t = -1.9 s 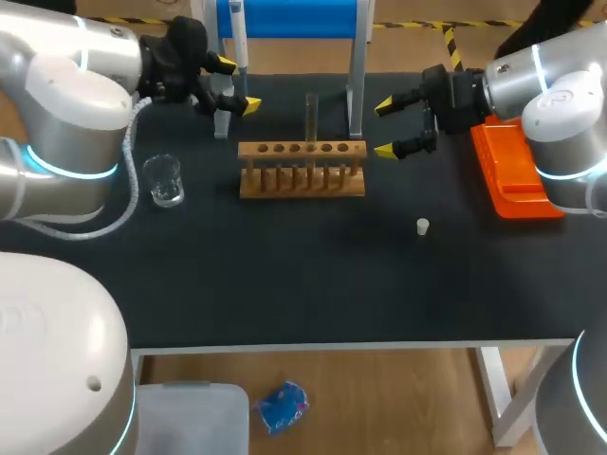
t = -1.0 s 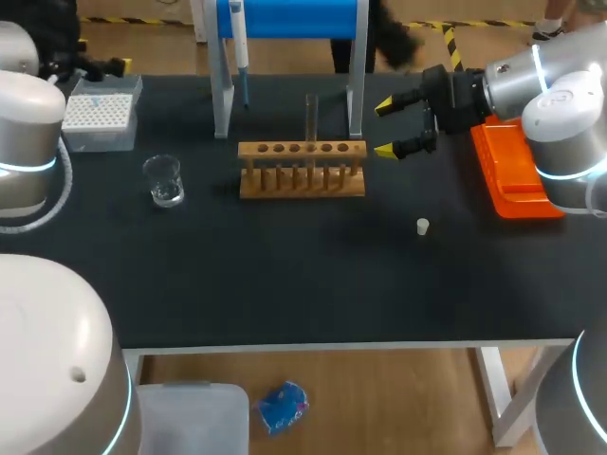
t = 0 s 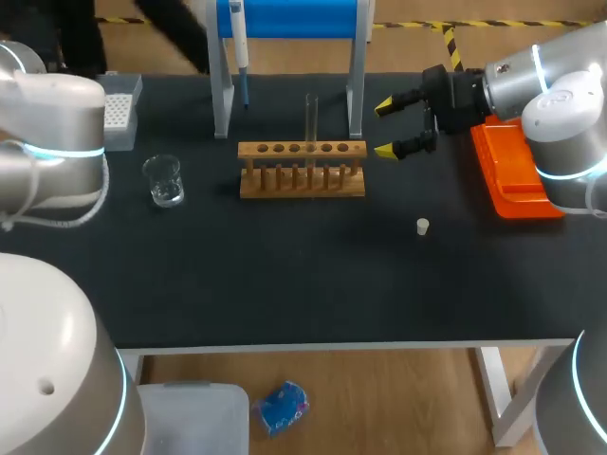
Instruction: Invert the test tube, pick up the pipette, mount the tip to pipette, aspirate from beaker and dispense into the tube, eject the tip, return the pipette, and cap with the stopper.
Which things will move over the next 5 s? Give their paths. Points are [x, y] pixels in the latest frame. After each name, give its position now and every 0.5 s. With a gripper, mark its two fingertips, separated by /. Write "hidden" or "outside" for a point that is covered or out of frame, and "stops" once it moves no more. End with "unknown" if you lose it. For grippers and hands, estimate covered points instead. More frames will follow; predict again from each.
robot's left gripper: [45, 66]/[89, 68] [61, 78]/[102, 80] [61, 77]/[102, 80] [74, 93]/[114, 94] [83, 98]/[113, 97] [92, 98]/[109, 97] [88, 100]/[105, 99] [90, 98]/[101, 98] [94, 100]/[97, 100] [90, 91]/[93, 91] [89, 66]/[92, 66]

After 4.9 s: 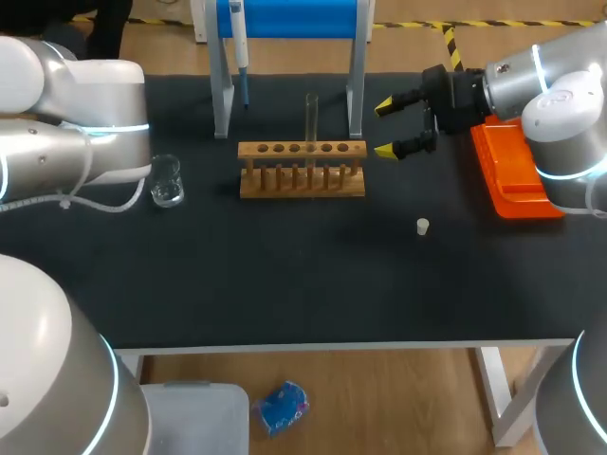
translucent blue pipette tip: hidden hidden hidden [159, 79] [154, 83] [184, 110] [244, 129] [279, 139] [293, 140] [297, 136] [297, 136]
robot's left gripper: [86, 71]/[89, 72] [99, 59]/[103, 60] [107, 56]/[110, 58] [157, 64]/[159, 66] [154, 71]/[155, 74] [184, 93]/[184, 96] [251, 112]/[252, 114] [287, 130]/[288, 133] [301, 127]/[302, 129] stops
robot's right gripper: [373, 152]/[373, 116] [373, 152]/[373, 116] [373, 152]/[373, 116] [373, 152]/[373, 116] [373, 152]/[373, 116] [373, 152]/[373, 116] [373, 152]/[373, 116] [373, 152]/[373, 116] [373, 152]/[373, 116] [373, 152]/[373, 116] [357, 156]/[350, 115]

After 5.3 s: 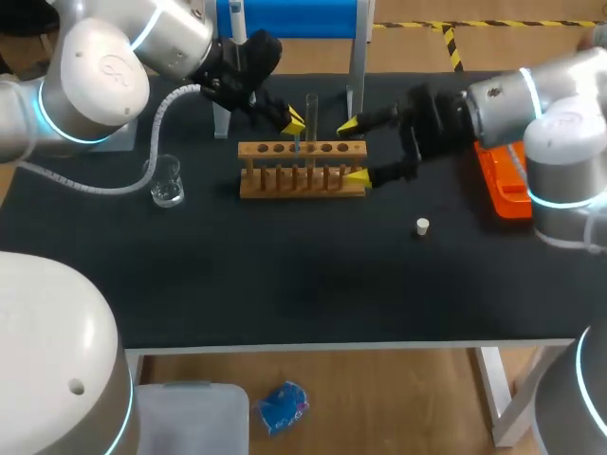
translucent blue pipette tip: [297, 136] [297, 136] [297, 136] [297, 136] [297, 136] [297, 136] [316, 133] [357, 130] [382, 134] stops
robot's left gripper: [302, 126]/[302, 129] [302, 126]/[303, 129] [302, 126]/[303, 129] [302, 126]/[303, 129] [302, 126]/[303, 129] [301, 124]/[303, 131] [299, 113]/[306, 143] [299, 112]/[306, 144] [299, 112]/[306, 144] [299, 112]/[306, 144] [277, 91]/[290, 120]
robot's right gripper: [343, 178]/[335, 138] [310, 173]/[304, 136] [299, 163]/[292, 129] [290, 162]/[283, 130] [285, 152]/[281, 133] [283, 143]/[283, 141] [296, 141]/[295, 139] [344, 134]/[343, 132] [370, 142]/[370, 140] stops

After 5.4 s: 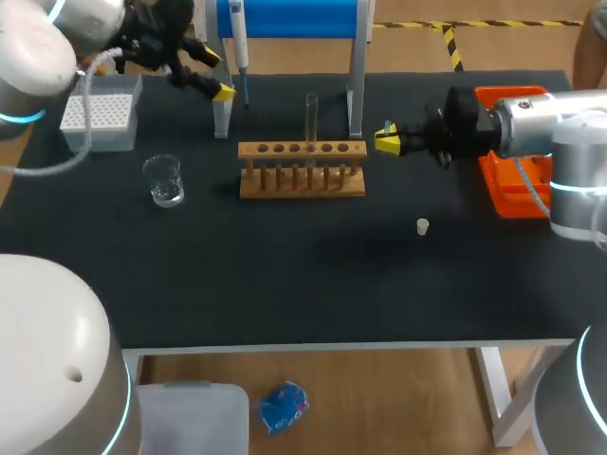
robot's left gripper: [220, 63]/[232, 92] [217, 46]/[224, 73] [218, 44]/[241, 64] [210, 38]/[245, 52] [218, 35]/[257, 49] [216, 35]/[258, 44] [225, 36]/[269, 43] [224, 33]/[268, 37] [223, 27]/[266, 30] [224, 24]/[267, 26] [220, 21]/[264, 22]

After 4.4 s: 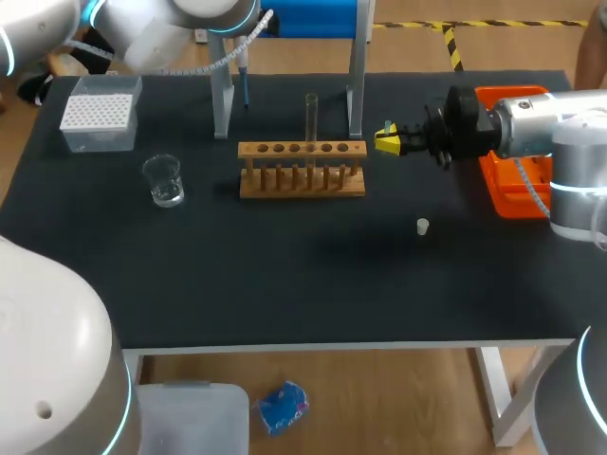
white and blue pipette: [240, 44] [240, 44] [240, 44] [240, 44] [240, 44] [242, 44] [243, 37] [245, 26] [246, 15] [233, 13] [223, 14]
robot's left gripper: [224, 25]/[267, 27] [220, 21]/[264, 22] [221, 22]/[264, 21] [221, 22]/[265, 21] [221, 21]/[265, 21] [230, 23]/[254, 23] [236, 23]/[249, 23] [236, 7]/[248, 8] outside outside outside

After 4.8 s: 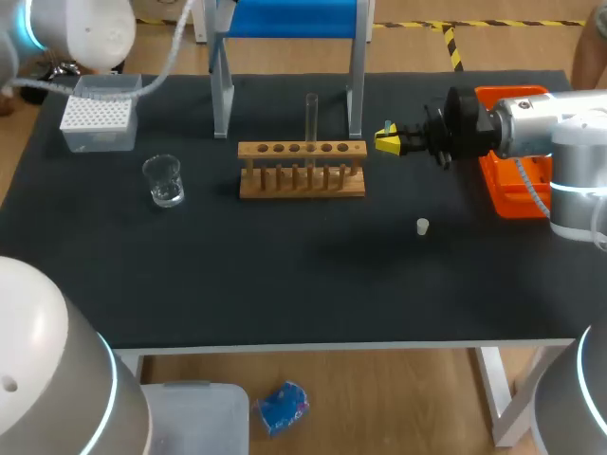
translucent blue pipette tip: [387, 136] [387, 136] [387, 136] [387, 136] [387, 136] [387, 136] [387, 136] [387, 136] [387, 136] [387, 136] [370, 134]
white and blue pipette: [225, 12] [220, 17] [224, 33] [231, 51] [235, 67] [257, 75] [288, 77] [302, 76] [304, 74] stops
robot's left gripper: outside outside/[232, 0] [237, 2]/[243, 10] [240, 45]/[245, 53] [239, 55]/[244, 63] [266, 51]/[271, 60] [300, 52]/[306, 60] [312, 48]/[317, 56] stops
robot's right gripper: [372, 143]/[372, 141] [372, 143]/[372, 141] [372, 143]/[372, 141] [372, 143]/[372, 141] [372, 143]/[372, 141] [372, 143]/[372, 141] [372, 143]/[372, 141] [372, 143]/[372, 141] [372, 143]/[372, 141] [372, 143]/[372, 141] [356, 141]/[356, 138]

